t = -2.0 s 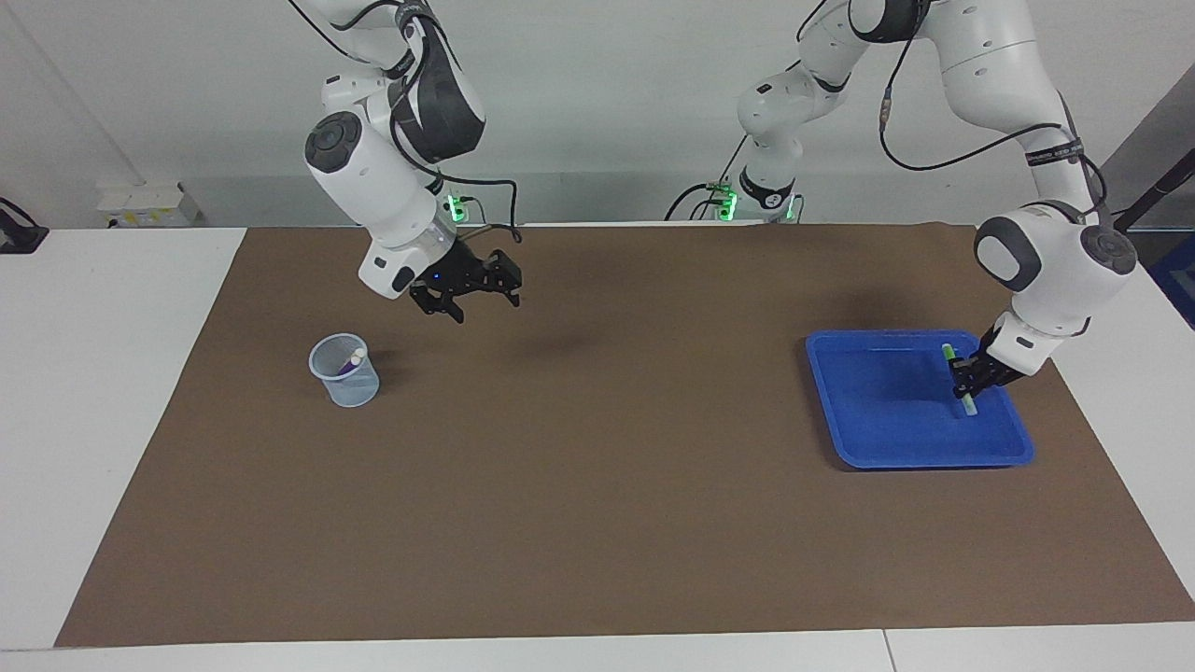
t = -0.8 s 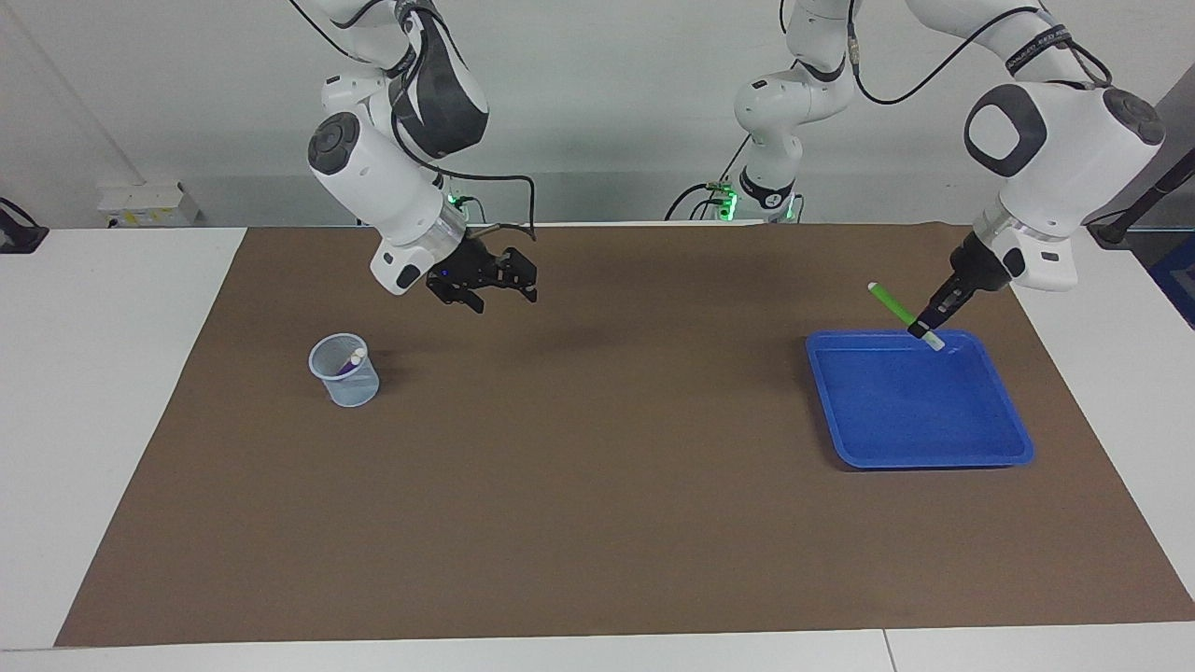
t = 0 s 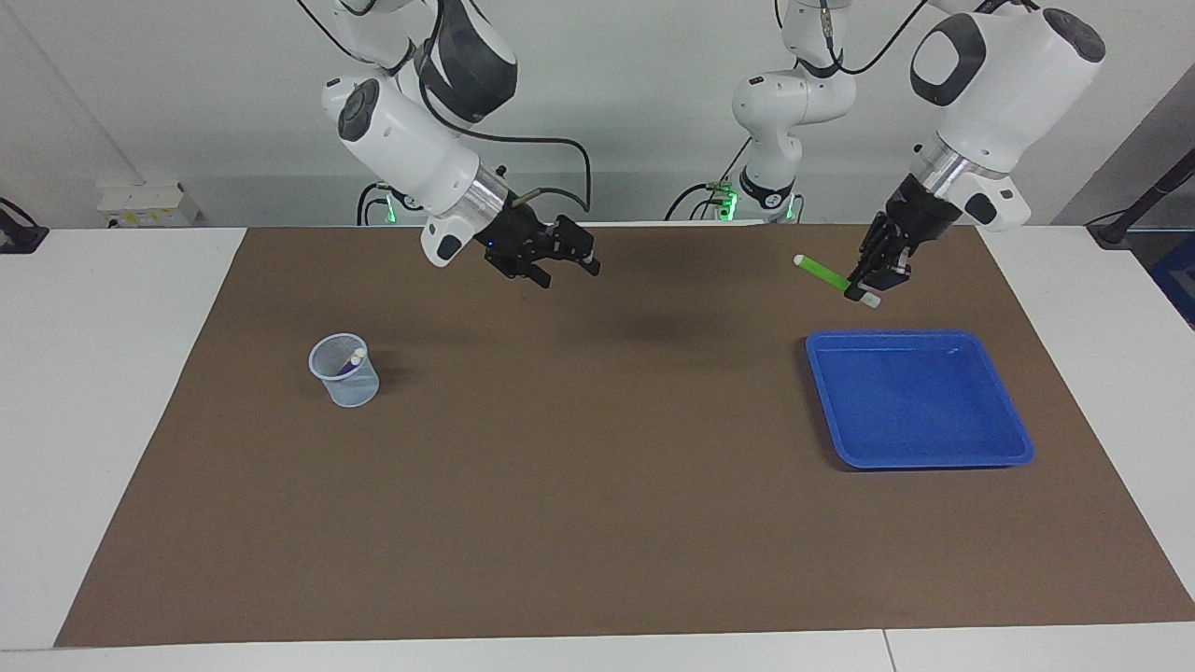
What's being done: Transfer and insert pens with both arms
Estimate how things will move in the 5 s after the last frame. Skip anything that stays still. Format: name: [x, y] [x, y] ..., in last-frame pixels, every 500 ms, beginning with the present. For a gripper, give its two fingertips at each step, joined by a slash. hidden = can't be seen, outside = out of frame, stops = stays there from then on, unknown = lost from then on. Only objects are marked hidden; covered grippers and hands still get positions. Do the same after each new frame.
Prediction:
green pen: [836, 280] [782, 261] [752, 248] [752, 248] [752, 248] [752, 248] [752, 248] [752, 248] [752, 248] [752, 248] [728, 265]
robot's left gripper: [852, 296]/[851, 289] [797, 277]/[794, 269] [767, 265]/[765, 257] [767, 263]/[764, 255] [767, 263]/[764, 255] [767, 262]/[764, 254] [766, 262]/[764, 254] [767, 262]/[765, 254] [769, 262]/[766, 254] [770, 264]/[765, 251] [783, 274]/[769, 235]
robot's right gripper: [553, 283]/[598, 271] [638, 255]/[683, 237] [683, 231]/[728, 207] [716, 240]/[758, 218] [728, 247]/[753, 235] [729, 247]/[753, 235] [733, 245]/[753, 235] [738, 242]/[753, 234] [740, 243]/[749, 238] [739, 243]/[748, 239] [714, 261]/[724, 256]

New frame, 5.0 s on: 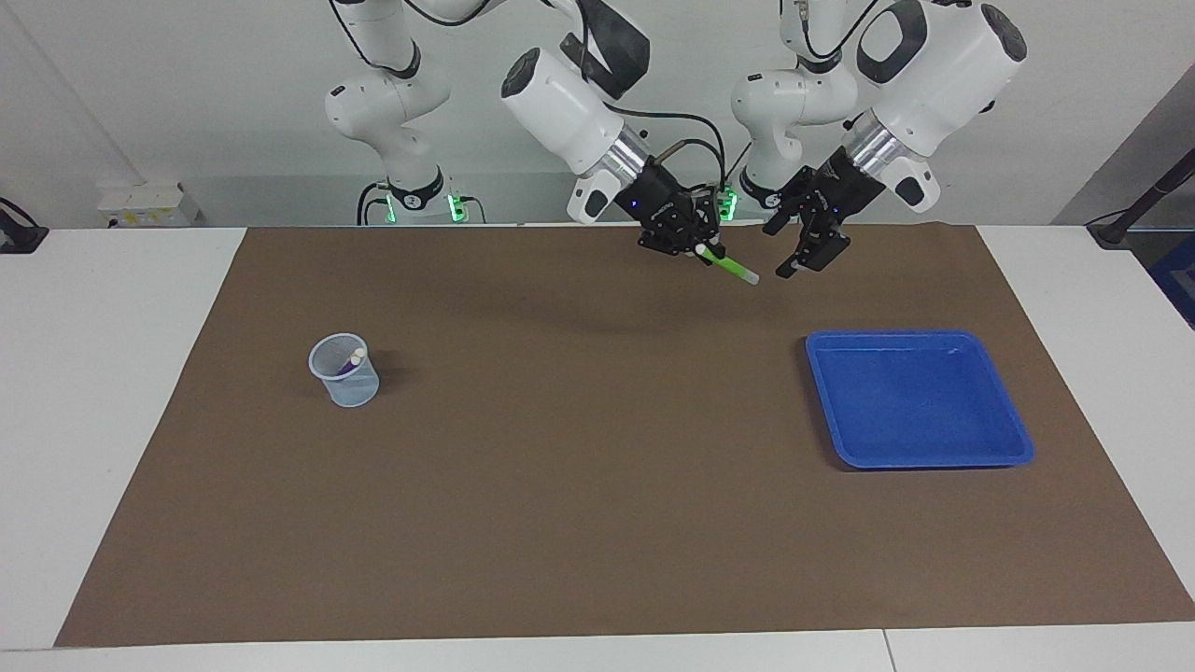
green pen: [728, 265] [627, 293] [440, 314] [338, 331] [344, 354] [347, 368] stops
robot's left gripper: [783, 274]/[769, 235] [804, 267]/[808, 240] [850, 253]/[871, 236] [897, 245]/[934, 237] [931, 246]/[983, 237] [938, 254]/[994, 244] [940, 260]/[997, 252] [945, 270]/[1004, 263] [915, 285]/[976, 281] [895, 287]/[958, 285] [905, 276]/[970, 274]
robot's right gripper: [714, 261]/[723, 256] [613, 291]/[623, 286] [434, 311]/[444, 304] [333, 324]/[341, 315] [341, 343]/[350, 335] [328, 348]/[349, 328] [309, 345]/[352, 307] [320, 325]/[375, 294] [327, 314]/[389, 289] [322, 324]/[384, 298] [326, 314]/[389, 293]

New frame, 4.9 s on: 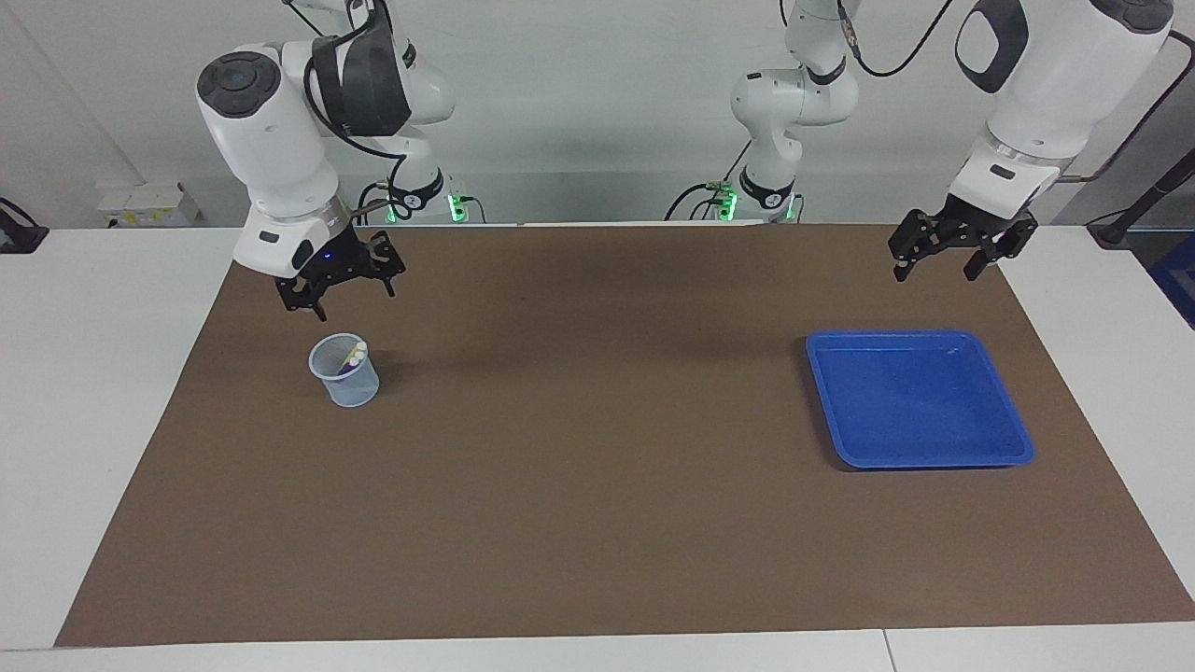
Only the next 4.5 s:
robot's right gripper: [326, 316]/[388, 294] [324, 313]/[387, 292] [323, 312]/[387, 294] [320, 308]/[385, 290] [320, 302]/[385, 285] [319, 296]/[384, 280] [313, 290]/[380, 280] [268, 264]/[337, 258] [240, 262]/[309, 259] [244, 263]/[313, 260]

